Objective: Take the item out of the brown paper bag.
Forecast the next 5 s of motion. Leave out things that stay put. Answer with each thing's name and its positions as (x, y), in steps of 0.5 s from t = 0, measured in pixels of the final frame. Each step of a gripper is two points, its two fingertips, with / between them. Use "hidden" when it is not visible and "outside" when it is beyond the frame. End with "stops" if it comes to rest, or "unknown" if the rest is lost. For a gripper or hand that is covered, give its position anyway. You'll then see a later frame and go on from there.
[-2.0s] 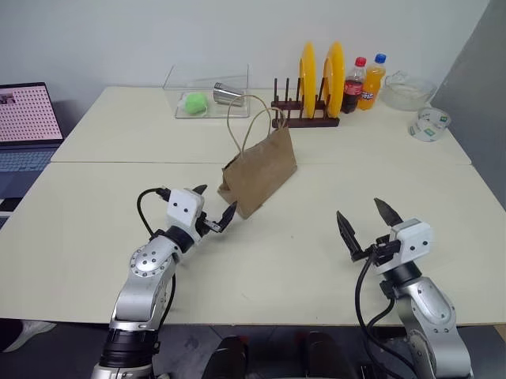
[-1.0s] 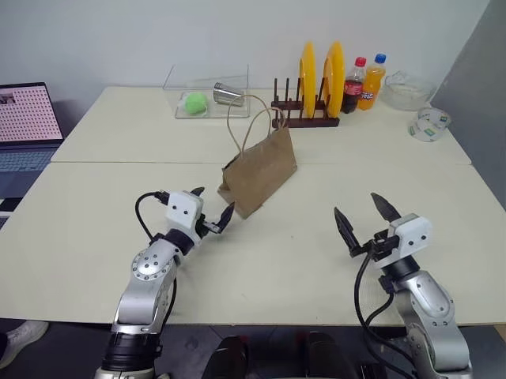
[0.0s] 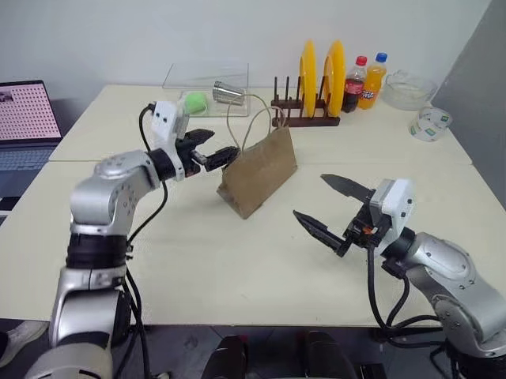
brown paper bag: (260, 169) (260, 169) (260, 169) (279, 167) (298, 164) (297, 165) (295, 164) (294, 163) (290, 163) stops
left gripper: (215, 133)/(240, 149) (234, 148)/(253, 163) (251, 152)/(256, 156) (270, 149)/(274, 154) (289, 146)/(293, 151) (292, 152)/(296, 157) (286, 148)/(291, 152) (251, 92)/(259, 116) (237, 160)/(251, 191) (242, 173)/(265, 203) (241, 172)/(266, 201)
right gripper: (293, 210)/(320, 175) (291, 226)/(314, 188) (290, 227)/(313, 189) (301, 226)/(334, 193) (312, 225)/(354, 197) (307, 220)/(350, 191) (303, 216)/(347, 186) (304, 205)/(347, 173) (323, 177)/(364, 144) (340, 138)/(369, 116) (342, 123)/(355, 115)

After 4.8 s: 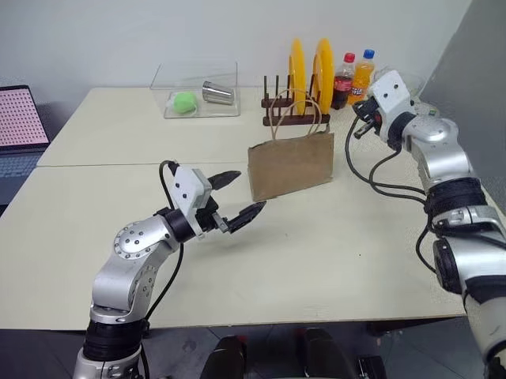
brown paper bag: (290, 163) (289, 163) (288, 165) (287, 166) (285, 166) (290, 188) (294, 211) (297, 219) (300, 217) stops
left gripper: (241, 173)/(266, 201) (241, 171)/(266, 201) (239, 171)/(263, 201) (237, 170)/(261, 200) (236, 164)/(264, 197) (235, 173)/(259, 207) (233, 182)/(253, 218) (246, 195)/(258, 234) (266, 211)/(266, 249) (285, 223)/(276, 261) (297, 225)/(290, 265)
right gripper: (353, 106)/(370, 96) (325, 148)/(331, 144) (321, 153)/(326, 148) (318, 150)/(322, 146) (318, 118)/(321, 114) (312, 152)/(314, 149) (306, 187)/(307, 183) (310, 217)/(315, 205) (315, 252)/(326, 228) (315, 283)/(330, 249) (314, 290)/(330, 256)

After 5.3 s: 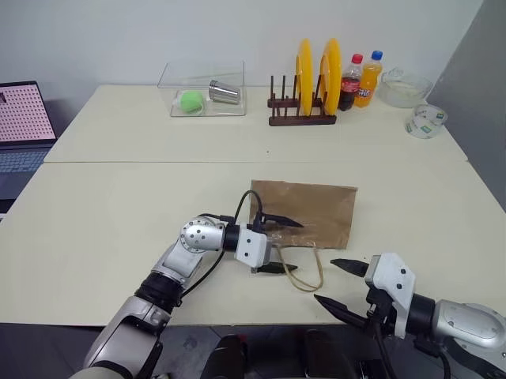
brown paper bag: (302, 216) (302, 210) (303, 201) (304, 192) (306, 193) (307, 189) (307, 192) (307, 197) (308, 198) (308, 202) (304, 194)
white bottle with blue label: hidden hidden hidden hidden (298, 197) (299, 198) (299, 198) (298, 200) (299, 202) (297, 206) (287, 199)
left gripper: (304, 227)/(298, 268) (315, 210)/(313, 231) (323, 189)/(322, 193) (326, 159)/(326, 163) (317, 99)/(317, 103) (329, 92)/(329, 96) (338, 106)/(339, 110) (339, 114)/(339, 117) (339, 112)/(340, 116) (333, 106)/(334, 110) (323, 101)/(324, 105)
right gripper: (314, 295)/(330, 261) (307, 285)/(325, 251) (300, 275)/(316, 247) (300, 265)/(302, 261) (308, 277)/(309, 274) (308, 266)/(318, 251) (309, 253)/(328, 226) (308, 241)/(325, 211) (294, 219)/(304, 194) (295, 220)/(300, 194) (288, 213)/(293, 186)

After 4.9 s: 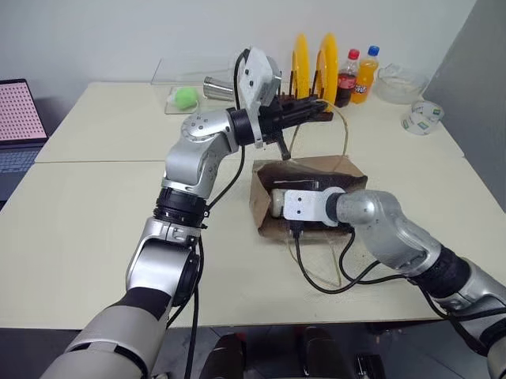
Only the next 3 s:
brown paper bag: (306, 198) (300, 191) (295, 187) (293, 183) (295, 176) (297, 169) (298, 165)
white bottle with blue label: (295, 204) (326, 192) (375, 184) (393, 188) (392, 186) stops
left gripper: (327, 103)/(327, 107) (319, 101)/(320, 105) (313, 101)/(314, 105) (307, 100)/(309, 106) (289, 93)/(297, 110) (271, 87)/(285, 115) (247, 92)/(270, 126)
right gripper: (294, 217)/(299, 191) (325, 206)/(331, 180) (371, 196)/(379, 172) (384, 200)/(395, 176) (356, 199)/(379, 174) (329, 197)/(362, 171) (322, 193)/(360, 167)

